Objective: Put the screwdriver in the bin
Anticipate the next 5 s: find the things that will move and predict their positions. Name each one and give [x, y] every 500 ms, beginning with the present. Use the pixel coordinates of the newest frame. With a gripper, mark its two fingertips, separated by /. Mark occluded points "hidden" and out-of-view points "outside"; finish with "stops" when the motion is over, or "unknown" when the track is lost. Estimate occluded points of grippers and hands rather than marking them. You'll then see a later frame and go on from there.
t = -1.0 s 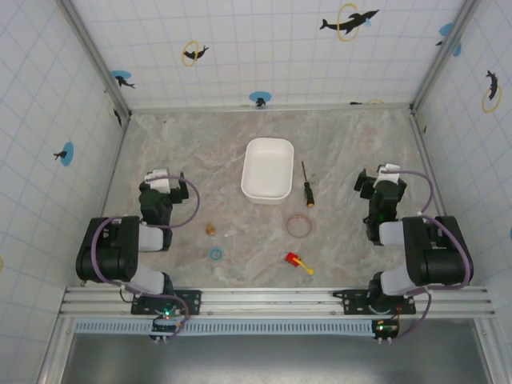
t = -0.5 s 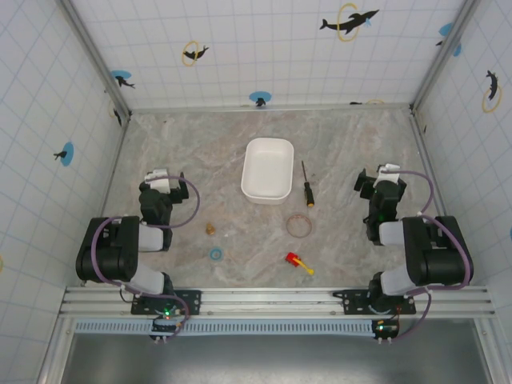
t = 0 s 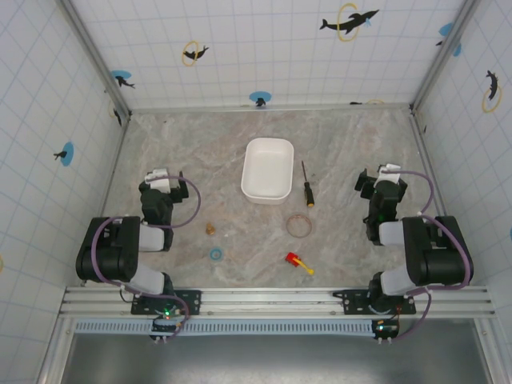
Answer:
black screwdriver with orange end: [307, 187] [307, 187] [307, 187] [307, 187] [307, 187] [307, 187] [308, 187] [317, 156] [293, 137] [271, 157] [269, 171]
robot's left gripper: [153, 175]/[180, 173] [155, 175]/[182, 173] [153, 148]/[181, 145] [185, 170]/[207, 166] [193, 178]/[213, 172] stops
robot's right gripper: [366, 170]/[395, 176] [368, 169]/[397, 176] [351, 146]/[381, 150] [310, 185]/[332, 186] [299, 189]/[317, 188] [303, 195]/[315, 194] [305, 194]/[311, 194] [320, 171]/[326, 173] [287, 142]/[294, 144] [268, 168]/[275, 169] [267, 183]/[273, 184]

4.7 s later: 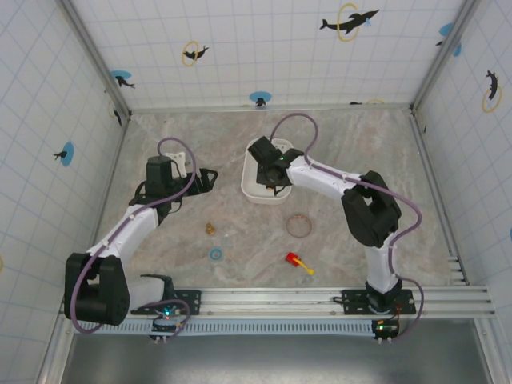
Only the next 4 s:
robot's left gripper: [195, 178]/[216, 174] [194, 178]/[216, 174] [194, 178]/[216, 174] [188, 173]/[210, 170] [163, 157]/[192, 157] [159, 170]/[189, 171] [159, 168]/[189, 170] [158, 177]/[186, 177] [155, 175]/[183, 174]
robot's right gripper: [268, 176]/[274, 176] [267, 184]/[273, 185] [263, 184]/[274, 185] [259, 171]/[278, 171] [325, 145]/[349, 140] [373, 184]/[396, 188] [372, 179]/[394, 185] [371, 172]/[394, 178] [366, 168]/[394, 175]

